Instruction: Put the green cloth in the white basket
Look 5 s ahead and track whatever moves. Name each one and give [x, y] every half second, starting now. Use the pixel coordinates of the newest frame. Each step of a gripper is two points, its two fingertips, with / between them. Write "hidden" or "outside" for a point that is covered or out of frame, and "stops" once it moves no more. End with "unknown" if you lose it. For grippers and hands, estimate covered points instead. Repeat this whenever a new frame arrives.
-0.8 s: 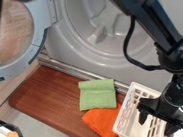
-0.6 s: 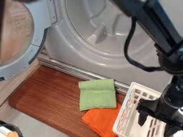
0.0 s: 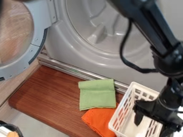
green cloth: [98, 95] [98, 95] [98, 95] [98, 95] [98, 95] [96, 95] [96, 96] [104, 98] [111, 99] [130, 102] [154, 111]
orange cloth: [103, 120] [103, 120] [103, 120] [103, 120] [103, 120] [103, 120] [102, 121] [102, 123] [101, 124] stops
white plastic basket: [140, 115] [142, 115] [142, 115] [142, 115] [142, 115] [142, 115] [142, 115] [142, 116] [142, 117] stops
black robot gripper: [137, 125]/[161, 136] [136, 105]/[162, 114] [116, 97]/[139, 105] [96, 90]/[116, 95] [90, 88]/[109, 94] [86, 90]/[105, 95] [86, 94]/[102, 99] [95, 94]/[109, 99] [105, 95]/[115, 98] [125, 97]/[132, 100] [149, 107]/[158, 110]

